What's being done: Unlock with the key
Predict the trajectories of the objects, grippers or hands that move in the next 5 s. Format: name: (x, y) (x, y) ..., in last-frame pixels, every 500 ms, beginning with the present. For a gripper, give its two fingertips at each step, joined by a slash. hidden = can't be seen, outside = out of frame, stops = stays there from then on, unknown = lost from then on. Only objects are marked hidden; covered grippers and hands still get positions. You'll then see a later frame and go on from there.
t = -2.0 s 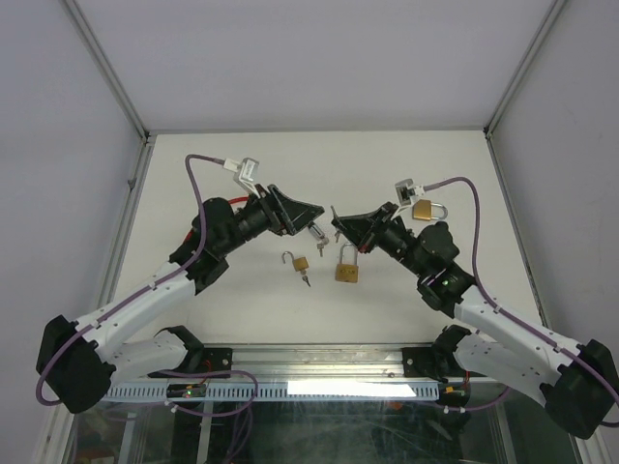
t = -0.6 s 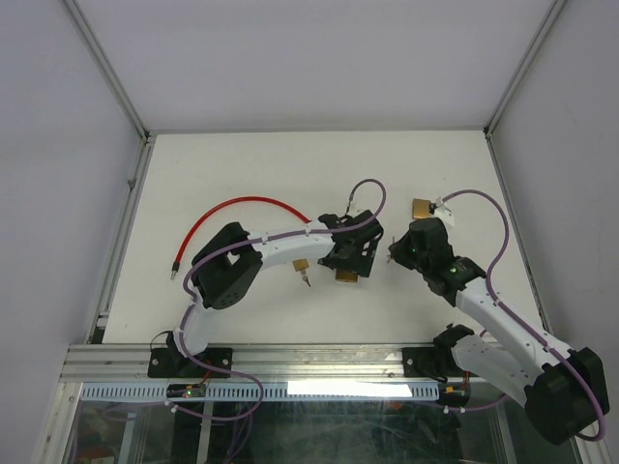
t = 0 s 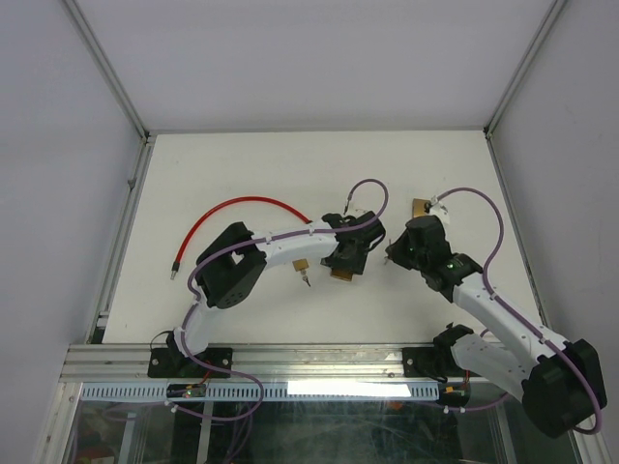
long-shackle brass padlock: (345, 265) (345, 265) (333, 251) (320, 237) (314, 233) (313, 233) (314, 234) (312, 232) (310, 230) (305, 216) (306, 207)
bunch of silver keys: (388, 254) (383, 254) (365, 255) (348, 257) (332, 260) (329, 261) (330, 262) (327, 259) (323, 254) (319, 245) (319, 240)
robot's left gripper: (333, 267)/(352, 271) (333, 267)/(352, 272) (325, 263)/(344, 266) (309, 239)/(328, 234) (309, 242)/(327, 234) (311, 243)/(328, 233) (311, 245)/(327, 234) (312, 245)/(327, 232) (308, 242)/(324, 230) (303, 230)/(317, 218) (306, 215)/(317, 206)
robot's right gripper: (389, 249)/(389, 249) (384, 248)/(384, 248) (379, 248)/(379, 248) (353, 250)/(353, 250) (328, 258)/(328, 258) (326, 256)/(326, 256) (327, 258)/(327, 258) (326, 255)/(326, 255) (320, 246)/(320, 246) (313, 235)/(313, 235) (312, 223)/(312, 223)

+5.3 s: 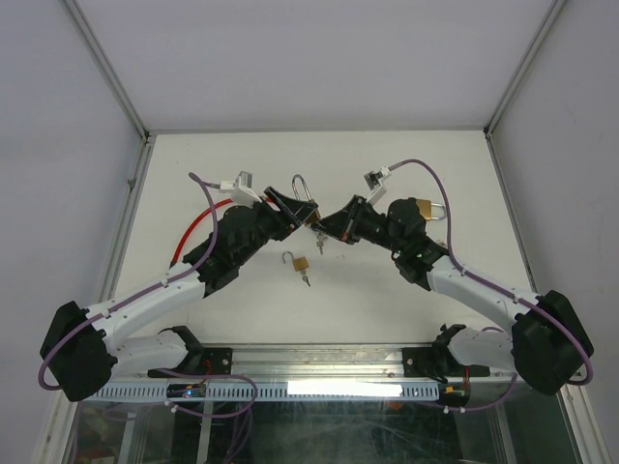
long-shackle brass padlock: (308, 205) (305, 216) (303, 218) (301, 217) (299, 216) (297, 213) (294, 206) (292, 209) (291, 230) (303, 251) (312, 257)
bunch of silver keys: (320, 239) (316, 245) (316, 244) (316, 242) (316, 241) (314, 238) (310, 230) (307, 234) (297, 258) (301, 279) (310, 285)
robot's left gripper: (306, 214)/(316, 206) (300, 228)/(313, 215) (297, 230)/(309, 216) (296, 229)/(308, 215) (296, 226)/(307, 212) (296, 225)/(307, 211) (295, 215)/(302, 205) (293, 218)/(300, 208) (285, 238)/(301, 235) (295, 249)/(309, 254) (302, 249)/(314, 255)
robot's right gripper: (312, 223)/(312, 223) (309, 234)/(313, 234) (310, 239)/(315, 240) (308, 239)/(308, 239) (307, 235)/(307, 235) (308, 233)/(308, 233) (307, 225)/(307, 225) (304, 230)/(305, 230) (317, 233)/(327, 231) (293, 219)/(307, 217) (295, 218)/(296, 218)

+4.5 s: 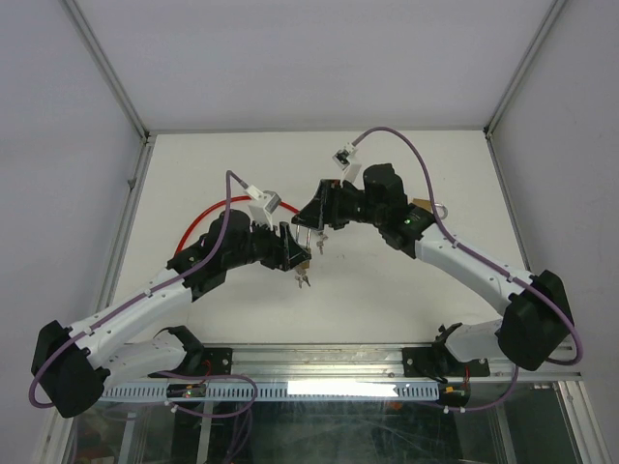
long-shackle brass padlock: (303, 251) (312, 257) (324, 265) (340, 275) (342, 281) (333, 280) (332, 280) (319, 278) (299, 274) (294, 274) (293, 274)
small brass padlock with key: (299, 264) (299, 264) (299, 264) (299, 264) (299, 264) (299, 264) (299, 264) (288, 264) (270, 265) (262, 266) (261, 266)
bunch of silver keys: (301, 279) (310, 285) (322, 292) (340, 303) (349, 305) (341, 302) (341, 301) (331, 299) (313, 296) (305, 293) (304, 293)
robot's left gripper: (296, 249)/(309, 254) (302, 250)/(314, 256) (302, 242)/(323, 250) (296, 245)/(318, 246) (288, 248)/(310, 244) (276, 248)/(299, 240) (252, 241)/(280, 232) (231, 232)/(264, 224) (226, 233)/(260, 224) (225, 234)/(257, 224) (234, 240)/(266, 231)
robot's right gripper: (293, 219)/(307, 217) (295, 218)/(296, 218) (321, 234)/(321, 234) (341, 255)/(342, 255) (325, 256)/(325, 256) (314, 252)/(328, 251) (329, 279)/(354, 275) (324, 293)/(344, 288) (296, 286)/(314, 280) (308, 252)/(336, 246) (393, 201)/(420, 208)

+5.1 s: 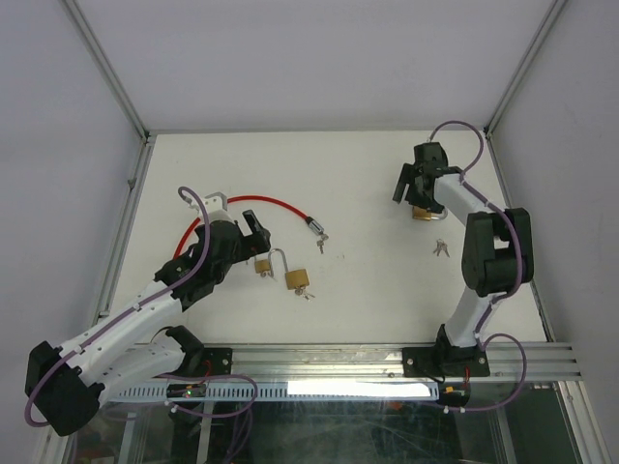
large brass padlock: (427, 210) (424, 210) (418, 211) (387, 228) (375, 241) (369, 243) (367, 238) (367, 236) (367, 236) (357, 249) (344, 266)
robot's right gripper: (400, 201)/(427, 209) (409, 201)/(434, 207) (404, 207)/(419, 208) (351, 244)/(366, 237) (357, 258)/(378, 246) (375, 250)/(400, 241) (382, 241)/(408, 238) (374, 226)/(401, 228) (357, 235)/(386, 239) (348, 250)/(370, 251) (324, 285)/(349, 281)

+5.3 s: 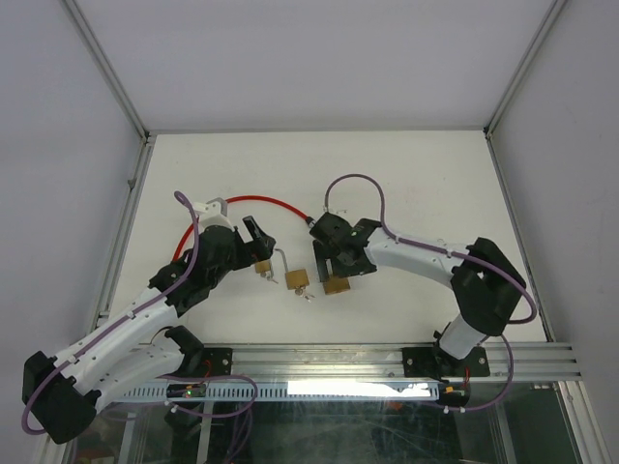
bunch of silver keys: (441, 248) (441, 248) (441, 248) (439, 248) (420, 250) (404, 249) (404, 250) (394, 245) (363, 235) (328, 232) hidden
robot's left gripper: (242, 249)/(273, 240) (241, 252)/(272, 243) (240, 254)/(271, 245) (242, 256)/(273, 247) (252, 256)/(282, 248) (261, 252)/(290, 246) (262, 253)/(291, 246) (262, 253)/(291, 247) (268, 248)/(296, 242) (270, 235)/(294, 224) (268, 237)/(287, 219)
robot's right gripper: (330, 277)/(361, 271) (402, 235)/(433, 243) (433, 236)/(454, 245) (437, 244)/(444, 246) (414, 244)/(414, 244) (393, 242)/(398, 244) (397, 240)/(411, 243) (398, 244)/(398, 244) (363, 225)/(363, 225) (315, 231)/(315, 231) (301, 243)/(301, 243)

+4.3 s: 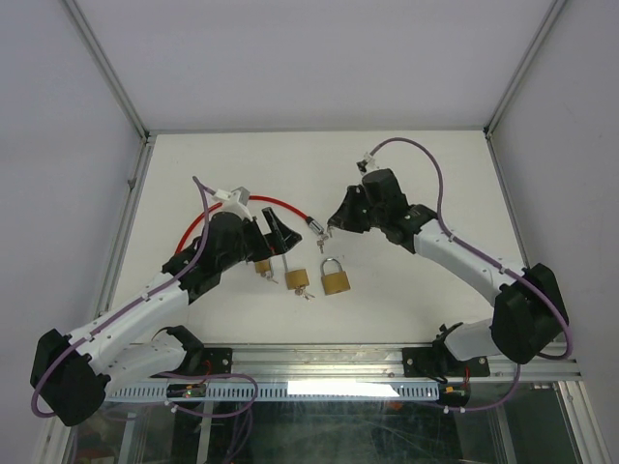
bunch of silver keys: (328, 232) hidden hidden (303, 237) (296, 240) (290, 240) (287, 241) (287, 242) (288, 242) (288, 240) (288, 236)
robot's left gripper: (273, 243)/(299, 235) (268, 230)/(288, 214) (276, 247)/(294, 229) (279, 247)/(292, 225) (287, 247)/(295, 221) (290, 247)/(297, 221) (291, 246)/(297, 224) (289, 235)/(292, 221) (289, 234)/(290, 227) (282, 228)/(283, 228) (283, 214)/(284, 214)
robot's right gripper: (330, 222)/(330, 222) (299, 243)/(299, 243) (301, 241)/(301, 241) (299, 234)/(299, 234) (293, 233)/(293, 233) (286, 236)/(286, 236) (281, 235)/(281, 235) (291, 245)/(291, 245) (292, 244)/(292, 244) (290, 245)/(294, 241) (294, 234)/(305, 221)

